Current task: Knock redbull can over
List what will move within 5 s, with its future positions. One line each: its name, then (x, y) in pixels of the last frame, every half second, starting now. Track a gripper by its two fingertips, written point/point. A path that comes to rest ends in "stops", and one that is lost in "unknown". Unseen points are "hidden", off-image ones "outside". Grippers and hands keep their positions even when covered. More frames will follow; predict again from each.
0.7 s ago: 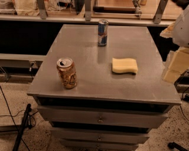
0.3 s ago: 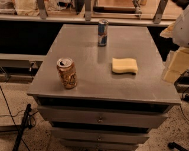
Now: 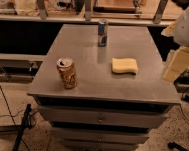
robot gripper: (165, 82)/(162, 33) (156, 62)/(160, 19) (147, 50)/(156, 11) (140, 44)/(153, 8) (134, 41)/(150, 16) (122, 32)/(141, 12) (115, 29)/(135, 11) (109, 30)/(131, 11) (103, 30)/(126, 12) (98, 31)/(121, 14) (96, 30)/(116, 17)

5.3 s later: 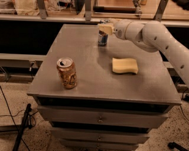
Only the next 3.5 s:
blue and silver Red Bull can: (103, 32) (106, 29) (107, 24) (109, 31) (111, 37) (112, 43) (111, 48) (109, 53)
robot gripper: (98, 26)/(109, 20) (100, 24)/(110, 17) (100, 19)/(109, 11) (101, 27)/(108, 18) (103, 34)/(108, 26) (104, 40)/(108, 31) (104, 43)/(108, 33) (104, 45)/(108, 35)

